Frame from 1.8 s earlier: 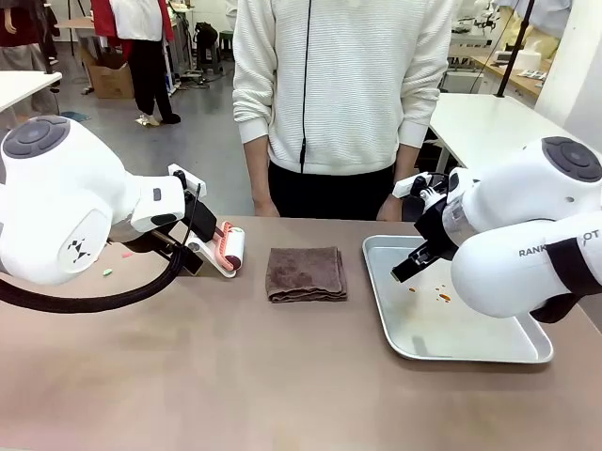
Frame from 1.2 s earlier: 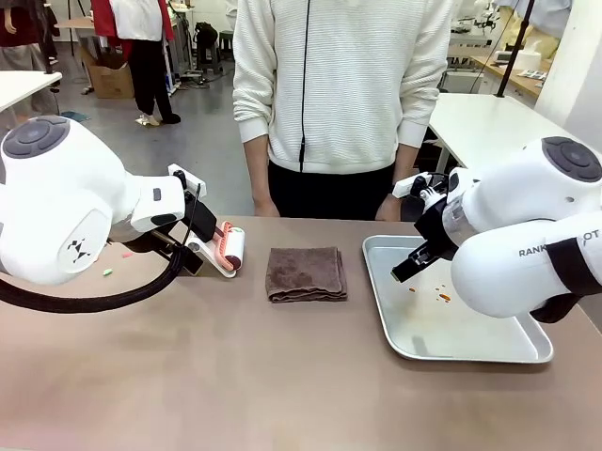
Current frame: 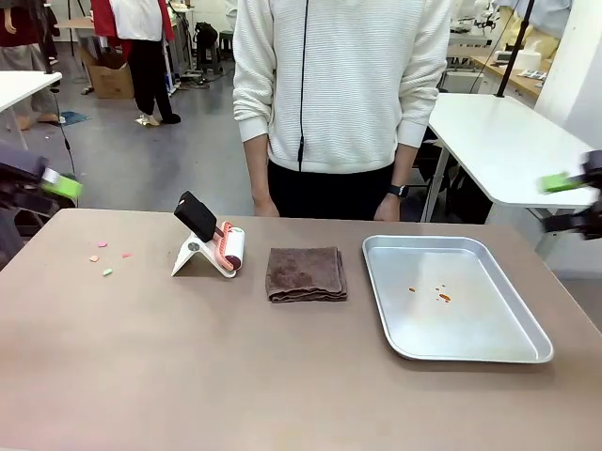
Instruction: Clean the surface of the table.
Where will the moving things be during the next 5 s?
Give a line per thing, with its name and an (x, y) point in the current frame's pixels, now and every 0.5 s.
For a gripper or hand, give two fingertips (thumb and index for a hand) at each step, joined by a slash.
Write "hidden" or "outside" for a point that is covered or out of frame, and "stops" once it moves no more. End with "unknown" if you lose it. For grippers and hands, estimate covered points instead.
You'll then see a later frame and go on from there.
robot's left gripper: (79, 197)/(58, 211) outside outside outside outside (73, 134)/(57, 162) (130, 172)/(102, 186) (158, 198)/(130, 210) (158, 199)/(130, 211) (166, 193)/(137, 212) (183, 194)/(157, 218)
robot's right gripper: (540, 226)/(540, 186) outside outside outside outside (536, 199)/(522, 168) (404, 249)/(366, 236) (376, 271)/(339, 262) (373, 269)/(335, 260) (354, 258)/(319, 248) (344, 261)/(311, 252)

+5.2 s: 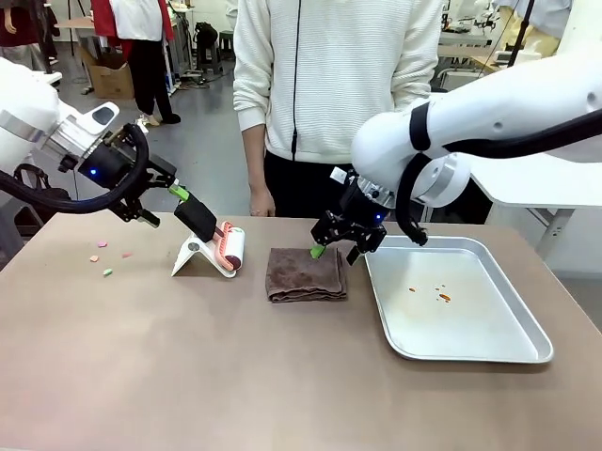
lint roller with black handle: (213, 234) (213, 234) (213, 234) (213, 234) (213, 234) (214, 233) (217, 231) (219, 224) (222, 210) (185, 173) (110, 156)
folded brown cloth: (306, 274) (306, 274) (306, 274) (306, 274) (305, 274) (302, 275) (299, 275) (297, 272) (291, 266) (323, 261) (378, 261)
robot's left gripper: (187, 200)/(161, 224) (195, 201)/(169, 224) (202, 204)/(176, 226) (204, 204)/(179, 226) (204, 213)/(190, 224) (200, 216)/(197, 218) (203, 213)/(197, 218) (203, 211)/(197, 216) (204, 194)/(199, 200) (172, 149)/(169, 158) (72, 139)/(74, 151)
robot's right gripper: (347, 263)/(314, 255) (343, 272)/(307, 266) (339, 273)/(304, 264) (340, 273)/(305, 265) (338, 274)/(307, 267) (334, 275)/(311, 270) (324, 274)/(319, 273) (322, 273)/(320, 273) (312, 253)/(310, 252) (327, 227)/(326, 225) (395, 242)/(395, 240)

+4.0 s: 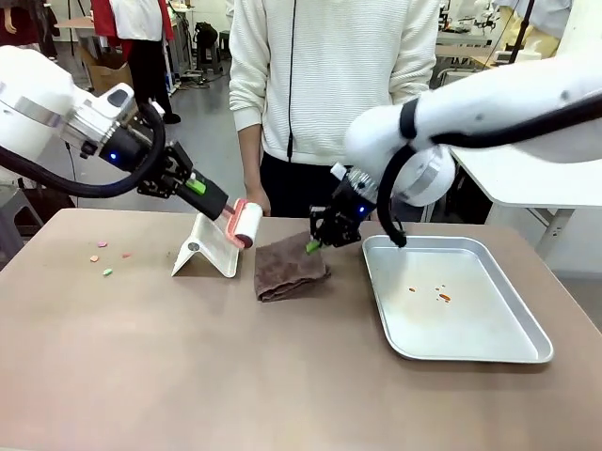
lint roller with black handle: (222, 210) (185, 173) (110, 156) (39, 182) (11, 208) (9, 214) (9, 214) (9, 214) (9, 214) (9, 214) (6, 222)
folded brown cloth: (291, 266) (323, 261) (378, 261) (494, 236) (554, 220) (561, 219) stops
hand on the left: (268, 214)/(262, 225) (268, 214)/(262, 225) (268, 214)/(262, 225) (267, 215)/(260, 225) (265, 217)/(258, 227) (265, 218)/(258, 228) (239, 190)/(227, 200) (207, 155)/(187, 164) (190, 168)/(161, 180) (175, 179)/(139, 193) (175, 180)/(140, 194)
robot's left gripper: (204, 194)/(199, 200) (172, 149)/(169, 158) (72, 139)/(74, 151) outside outside outside outside outside outside outside outside
robot's right gripper: (312, 253)/(310, 252) (327, 227)/(326, 225) (395, 242)/(395, 240) (524, 216)/(526, 213) outside (600, 200)/outside stops

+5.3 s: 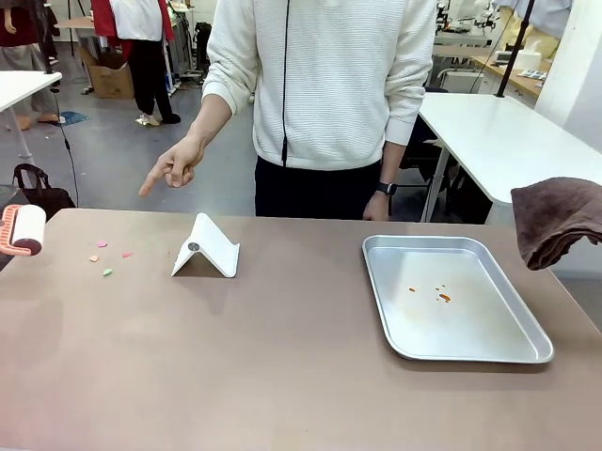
lint roller with black handle: (3, 228) (28, 247) (40, 251) (47, 250) (53, 249) (67, 246) (90, 242) (114, 238) (106, 211) (50, 212) (11, 243)
hand on the left: (176, 181)/(141, 195) (180, 182)/(147, 195) (198, 184)/(174, 198) (211, 199)/(194, 212) (224, 215)/(214, 226) (238, 223)/(231, 234) (253, 222)/(245, 233) (267, 221)/(260, 232) (273, 221)/(266, 232) stops
hand on the right: (365, 221)/(372, 231) (363, 221)/(370, 231) (360, 221)/(367, 232) (360, 223)/(366, 234) (360, 224)/(366, 236) (362, 225)/(369, 237) (370, 225)/(376, 236) (378, 225)/(384, 236) stops
robot's left gripper: outside outside outside (3, 240)/outside (20, 240)/(16, 248) (37, 239)/(32, 247) (75, 235)/(70, 243) (100, 232)/(95, 239) (85, 213)/(82, 221) outside outside

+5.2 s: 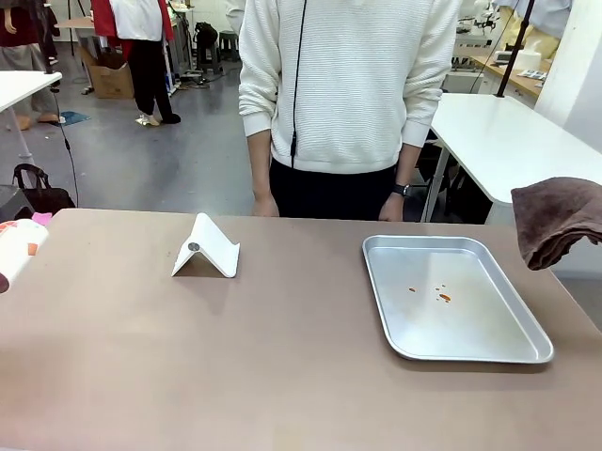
folded brown cloth: (561, 219) (561, 219) (561, 219) (545, 225) (528, 231) (505, 248) (478, 272) (462, 278) (452, 282) stops
robot's right gripper: (600, 199)/outside (600, 199)/outside (600, 199)/outside (600, 199)/outside (563, 211)/(565, 208) (520, 230)/(519, 227) (486, 261)/(485, 259) (457, 272)/(455, 270) (427, 284)/(426, 283) (399, 291)/(397, 289) (408, 288)/(406, 286)

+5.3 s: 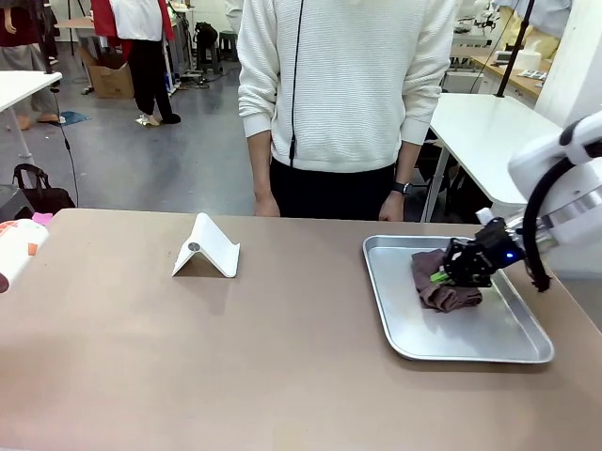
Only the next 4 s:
folded brown cloth: (446, 281) (457, 266) (469, 252) (488, 240) (536, 235) (585, 230) (577, 230) stops
robot's right gripper: (431, 284)/(430, 282) (458, 280)/(457, 278) (462, 243)/(462, 240) (506, 214)/(507, 211) (572, 203)/(575, 200) outside outside stops

